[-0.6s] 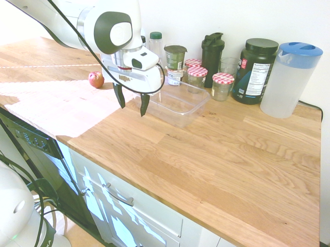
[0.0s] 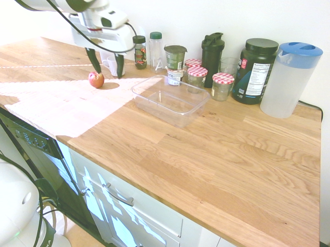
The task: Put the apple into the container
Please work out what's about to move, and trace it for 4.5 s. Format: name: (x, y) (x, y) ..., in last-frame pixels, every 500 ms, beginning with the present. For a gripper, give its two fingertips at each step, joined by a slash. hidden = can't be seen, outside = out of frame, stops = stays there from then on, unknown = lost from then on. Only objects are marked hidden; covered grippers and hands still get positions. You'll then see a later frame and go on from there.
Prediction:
red apple: (96, 80) (96, 80) (96, 80) (96, 80) (95, 80) (95, 72) (127, 59) (153, 61) (161, 82) (166, 96)
gripper: (122, 77)/(102, 73) (93, 72)/(75, 70) (103, 72)/(86, 73) (106, 77)/(89, 78) (103, 79)/(88, 79) (101, 75)/(89, 75) (128, 44)/(114, 42) (168, 68)/(153, 65) (173, 92)/(159, 87) (173, 101)/(159, 96)

